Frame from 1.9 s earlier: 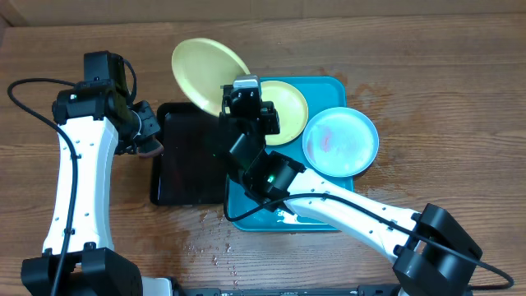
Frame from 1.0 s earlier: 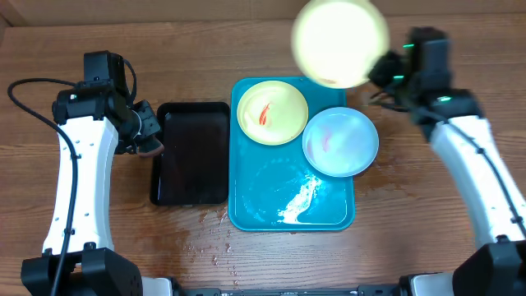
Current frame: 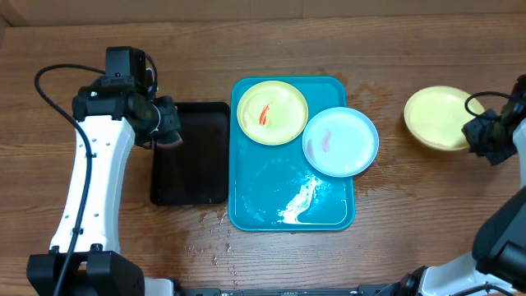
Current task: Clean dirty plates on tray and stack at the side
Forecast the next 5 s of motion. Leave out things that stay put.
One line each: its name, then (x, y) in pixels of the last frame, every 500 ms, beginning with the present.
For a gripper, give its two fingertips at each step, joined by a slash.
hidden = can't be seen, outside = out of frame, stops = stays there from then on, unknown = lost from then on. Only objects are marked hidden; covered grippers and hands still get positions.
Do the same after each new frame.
clean yellow plate: (444, 118) (427, 129) (417, 137) stops
light blue plate: (340, 141) (340, 141) (340, 141) (340, 141) (340, 141) (340, 144) (339, 151) (325, 160) (307, 169) (290, 178) (290, 178)
sponge: (169, 138) (178, 132) (182, 129) (182, 128) (182, 128) (182, 127) (182, 127) (203, 135) (229, 145) (255, 155) (263, 167)
robot's left gripper: (166, 126)/(166, 126) (179, 123)/(179, 123) (180, 123)/(180, 123) (180, 121)/(180, 120) (180, 120)/(180, 120) (180, 120)/(180, 120) (180, 121)/(180, 121) (180, 122)/(181, 122) (215, 124)/(215, 124) (257, 141)/(257, 141) (276, 167)/(276, 167)
robot's right gripper: (472, 145)/(472, 145) (456, 154)/(456, 154) (434, 157)/(446, 168) (401, 138)/(417, 148) (373, 141)/(387, 145) (374, 147)/(384, 149) (376, 154)/(376, 154) (352, 179)/(352, 179) (325, 175)/(330, 175) (329, 178)/(329, 178) (328, 178)/(329, 178)

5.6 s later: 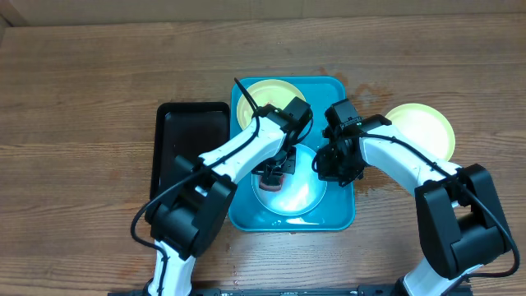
light blue plate: (290, 178) (290, 178) (290, 178) (290, 178) (290, 178) (290, 178) (290, 178) (290, 178) (290, 178) (290, 178) (287, 164)
sponge: (272, 180) (277, 182) (273, 186) (269, 190) (286, 189) (244, 168) (215, 174) (198, 183) (197, 173) (185, 161) (176, 154)
robot's left gripper: (271, 173)/(271, 173) (292, 177)/(292, 177) (278, 173)/(278, 173) (273, 183)/(273, 183) (296, 182)/(297, 182) (248, 148)/(248, 148) (211, 163)/(211, 163) (194, 173)/(195, 173) (197, 166)/(197, 166) (179, 144)/(179, 144) (170, 142)/(170, 142)
robot's right gripper: (328, 178)/(329, 178) (329, 178)/(329, 178) (329, 179)/(329, 179) (328, 178)/(329, 178) (329, 178)/(329, 178) (328, 178)/(329, 178) (328, 178)/(329, 178) (328, 178)/(329, 178) (322, 177)/(335, 177) (326, 176)/(326, 176) (328, 167)/(328, 167)

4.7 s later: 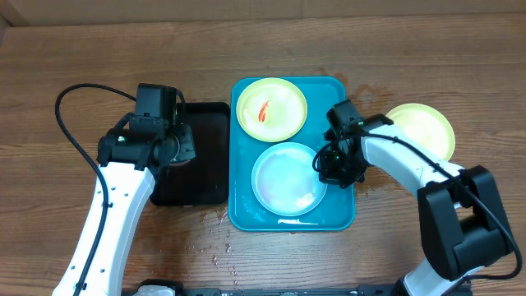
light blue plate: (290, 178) (278, 149) (249, 121) (211, 100) (191, 83) (184, 74) (202, 87) (278, 71) (346, 88) (409, 117) (418, 134)
robot's left gripper: (173, 144)/(174, 144) (169, 141)/(169, 140) (168, 141)/(168, 141) (163, 141)/(163, 141) stops
robot's right gripper: (329, 182)/(329, 182) (323, 153)/(323, 153) (287, 123)/(287, 123) (256, 106)/(256, 106) (235, 84)/(235, 84) (231, 72)/(232, 72) (249, 88)/(250, 88) (311, 83)/(311, 83) (428, 109)/(428, 109) (448, 146)/(448, 147) (440, 154)/(446, 162)

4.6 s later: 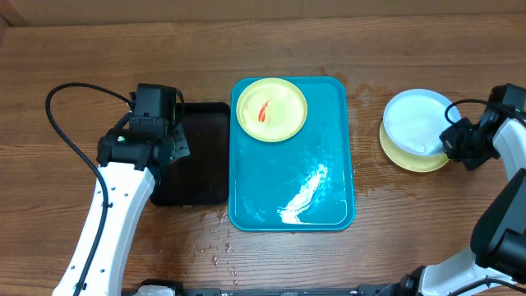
light blue plate: (422, 123) (417, 137) stops
yellow plate with red stain: (271, 109) (271, 109) (271, 109) (271, 109) (271, 109) (271, 109) (284, 134) (289, 147) (290, 147) (283, 146) (275, 145)
sponge: hidden hidden (179, 148) (190, 149) (194, 149) (194, 149) (194, 147) (194, 146) (194, 146) (212, 141) (231, 136)
robot's left gripper: (162, 143)/(162, 143) (163, 143)/(163, 142) (172, 135)/(172, 135) (189, 138)/(189, 138) (193, 138)/(193, 138) (193, 138)/(193, 138) (193, 137)/(193, 137) (193, 135)/(194, 135) (193, 135)/(194, 135) (192, 131)/(193, 131) (234, 123)/(234, 123)
robot's right gripper: (445, 151)/(445, 151) (432, 149)/(440, 158) (332, 119)/(347, 124) (312, 79)/(330, 81) (306, 95)/(318, 97) (307, 112)/(316, 113) (321, 139)/(321, 139) (319, 149)/(329, 151) (326, 150)/(328, 150) (310, 149)/(321, 151) (313, 147)/(314, 147)

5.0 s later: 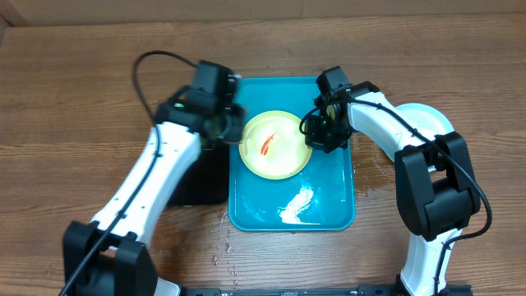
sponge: (231, 136) (261, 144) (261, 142) (261, 140) (275, 140) (287, 123) (267, 132) (258, 140) (282, 134) (251, 149) (205, 170)
robot's left gripper: (234, 123)/(234, 123) (262, 134)/(262, 134) (261, 132)/(261, 132) (260, 129)/(260, 129) (271, 131)/(271, 131) (286, 116)/(286, 116) (269, 120)/(269, 120) (256, 133)/(256, 133) (287, 135)/(287, 135) (224, 129)/(224, 128) (202, 165)/(202, 165)

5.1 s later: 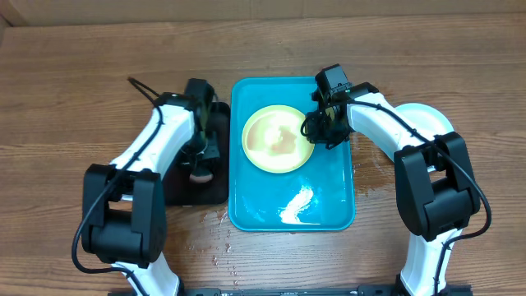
yellow plate with red stain: (278, 139) (278, 139) (278, 139) (274, 116) (237, 105) (219, 97) (199, 72) (182, 56) (176, 55) (176, 56) (183, 67)
robot's left gripper: (199, 164)/(199, 164) (190, 162)/(206, 159) (168, 114)/(191, 104) (114, 126)/(159, 104) (97, 137)/(145, 113) stops
robot's right gripper: (312, 139)/(320, 139) (310, 139)/(322, 139) (315, 140)/(316, 140) (313, 117)/(313, 117) (277, 104)/(277, 104) (255, 99)/(256, 99) (249, 60)/(249, 60) (232, 57)/(232, 57) (219, 54)/(219, 54) (218, 52)/(218, 52) (217, 50)/(218, 50)

